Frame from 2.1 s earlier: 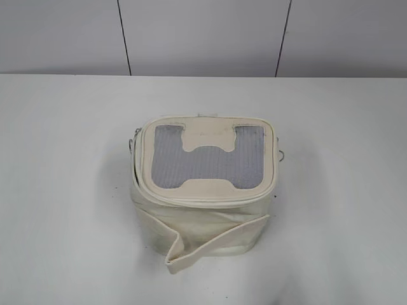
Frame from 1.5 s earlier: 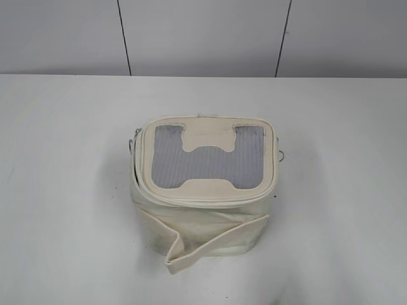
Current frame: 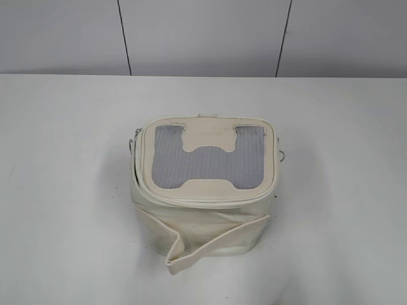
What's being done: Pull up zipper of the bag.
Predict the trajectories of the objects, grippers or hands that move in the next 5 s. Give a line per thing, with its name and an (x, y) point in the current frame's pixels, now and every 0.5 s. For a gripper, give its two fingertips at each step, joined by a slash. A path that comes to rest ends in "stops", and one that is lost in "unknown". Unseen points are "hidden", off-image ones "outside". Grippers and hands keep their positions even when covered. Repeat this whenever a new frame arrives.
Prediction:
metal ring zipper pull: (133, 142) (133, 142) (133, 142) (133, 142) (133, 142) (133, 142) (132, 142) (128, 141) (125, 139) (126, 138) (129, 134)
robot's left gripper: outside outside outside (44, 104)/(59, 100) (89, 124)/(102, 125) (106, 125)/(120, 126) (108, 131)/(121, 132) (108, 132)/(122, 134) (99, 126)/(115, 130) (100, 131)/(118, 143) (116, 141)/(131, 151)
robot's right gripper: outside outside outside (357, 68)/(389, 42) (249, 49)/(266, 32) (176, 79)/(189, 64) (161, 116)/(175, 102) (164, 130)/(173, 120) (168, 125)/(170, 124) stops

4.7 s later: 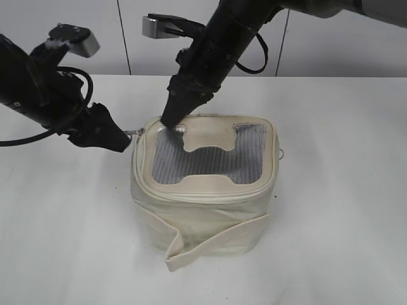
metal ring zipper pull: (127, 137) (130, 132) (127, 146) (122, 160) (114, 183) (143, 209) (208, 213) (229, 212) (229, 217) (217, 222) (218, 222)
robot's left gripper: (105, 133)/(124, 145) (124, 136)/(127, 138) (116, 158)/(116, 158) (112, 170)/(112, 170) (98, 197)/(98, 197) (129, 224)/(129, 224) (205, 232)/(205, 232) (228, 234)/(228, 234) (191, 205)/(215, 232) (128, 145)/(156, 166) (113, 77)/(143, 87)
robot's right gripper: (168, 123)/(171, 122) (169, 123)/(171, 122) (169, 123)/(171, 122) (169, 124)/(171, 122) (169, 123)/(171, 122) (169, 123)/(171, 122) (170, 123)/(172, 122) (170, 123)/(171, 122) (168, 123)/(173, 121) (169, 104)/(184, 98) (226, 69)/(242, 64)

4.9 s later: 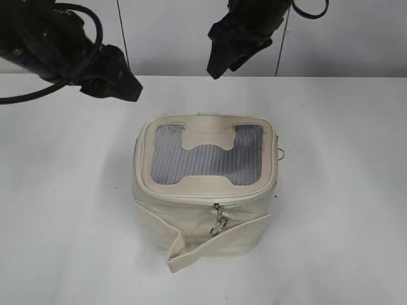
robot's left gripper: (107, 81)/(137, 92) (159, 65)/(184, 75) (213, 89)/(232, 95) (235, 119)/(253, 126) (250, 133)/(253, 134) (239, 124)/(242, 125) (235, 120)/(238, 122) stops
robot's right gripper: (215, 74)/(231, 68) (284, 72)/(301, 69) (322, 118)/(341, 115) (324, 121)/(344, 120) (324, 122)/(344, 121) (302, 158)/(318, 155) (277, 158)/(287, 150) (260, 158)/(269, 150) (252, 150)/(254, 148) (269, 165)/(269, 165) (282, 174)/(282, 174)

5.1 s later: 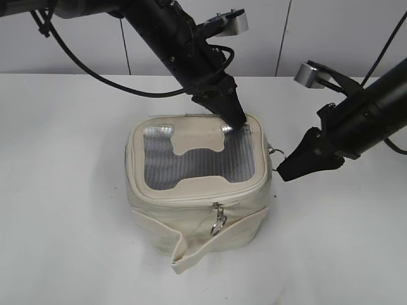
metal ring zipper pull: (218, 221) (218, 223) (216, 223) (211, 221) (208, 219) (210, 220) (212, 222) stops
metal ring zipper pull: (276, 158) (278, 184) (233, 227) (227, 223) (223, 220) (225, 219) stops
robot's left gripper: (237, 122)/(240, 123) (237, 122)/(239, 123) (237, 122)/(239, 123) (236, 125)/(239, 126) (235, 121)/(238, 122) (233, 98)/(243, 103) (163, 63)/(176, 69) outside outside outside outside
robot's right gripper: (283, 176)/(283, 176) (289, 205)/(290, 205) (236, 259)/(236, 259) (182, 256)/(182, 255) (230, 224)/(255, 196) (285, 150)/(320, 142) (344, 123)/(382, 124) (380, 135)/outside (397, 130)/outside outside outside

